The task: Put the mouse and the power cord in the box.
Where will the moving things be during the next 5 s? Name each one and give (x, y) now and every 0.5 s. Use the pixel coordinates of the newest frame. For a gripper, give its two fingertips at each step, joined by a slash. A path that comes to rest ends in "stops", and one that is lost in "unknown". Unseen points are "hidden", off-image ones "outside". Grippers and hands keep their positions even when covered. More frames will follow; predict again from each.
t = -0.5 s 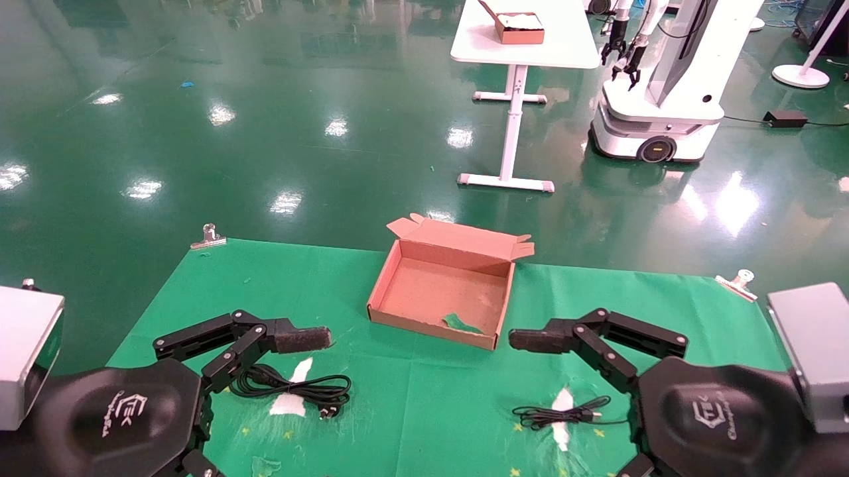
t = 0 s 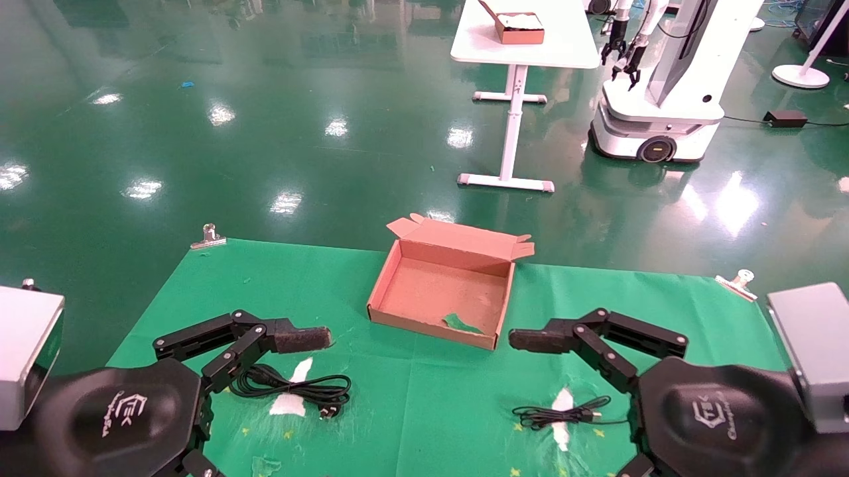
black coiled power cord: (291, 390) (291, 390) (291, 390) (291, 390) (291, 390) (291, 390) (291, 390) (291, 389) (291, 381) (281, 352) (292, 262)
black wired mouse: (661, 394) (661, 394) (661, 394) (661, 394) (661, 394) (661, 394) (661, 394) (661, 394) (660, 393) (659, 393) (608, 336)
robot's left gripper: (320, 473)/(318, 355) (325, 475)/(324, 359) (330, 460)/(334, 375) (297, 416)/(306, 358) (286, 408)/(297, 357) (281, 407)/(293, 358) (282, 406)/(292, 357) (285, 400)/(293, 363) (290, 391)/(293, 374) (287, 371)/(287, 364) (289, 278)/(286, 273)
robot's right gripper: (522, 455)/(528, 342) (524, 456)/(531, 344) (558, 451)/(563, 367) (596, 437)/(595, 377) (584, 429)/(576, 375) (581, 422)/(574, 369) (583, 422)/(576, 371) (579, 416)/(574, 376) (575, 405)/(573, 388) (580, 384)/(580, 380) (613, 277)/(614, 274)

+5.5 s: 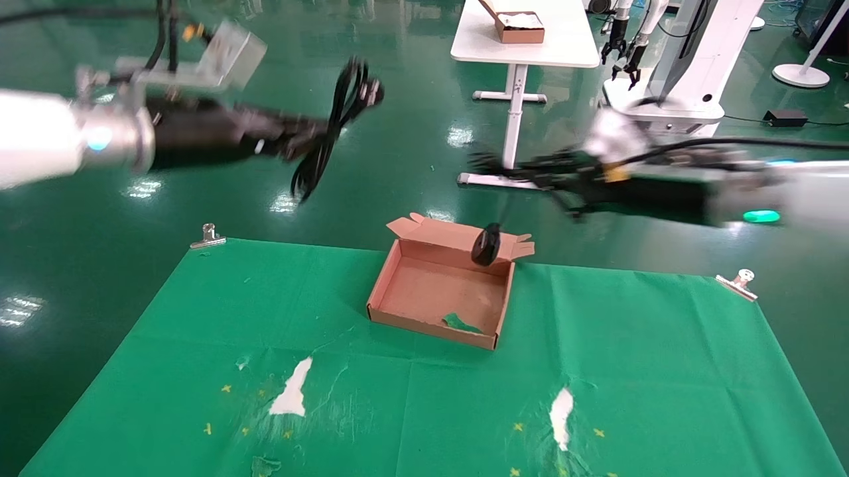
black coiled power cord: (334, 127) (359, 79) (365, 109) (405, 165) (462, 272) (445, 255) (438, 304) (440, 314) stops
black wired mouse: (488, 238) (451, 296) (459, 300) stops
robot's left gripper: (331, 143)/(327, 139) (362, 97)/(357, 92) (365, 121)/(361, 116) (406, 178)/(403, 172) (443, 264)/(443, 257) (433, 257)/(432, 251) (439, 273)/(437, 260) (449, 326)/(436, 295) (442, 356)/(420, 307) (401, 384)/(381, 315) (325, 465)/(322, 350)
robot's right gripper: (523, 193)/(524, 190) (473, 236)/(475, 234) (484, 259)/(486, 257) (532, 219)/(536, 214) (680, 117)/(700, 89) (771, 113)/(814, 55) (712, 156)/(749, 88) (651, 198)/(682, 131) (596, 257)/(619, 188) (552, 339)/(568, 256) (524, 449)/(530, 337)

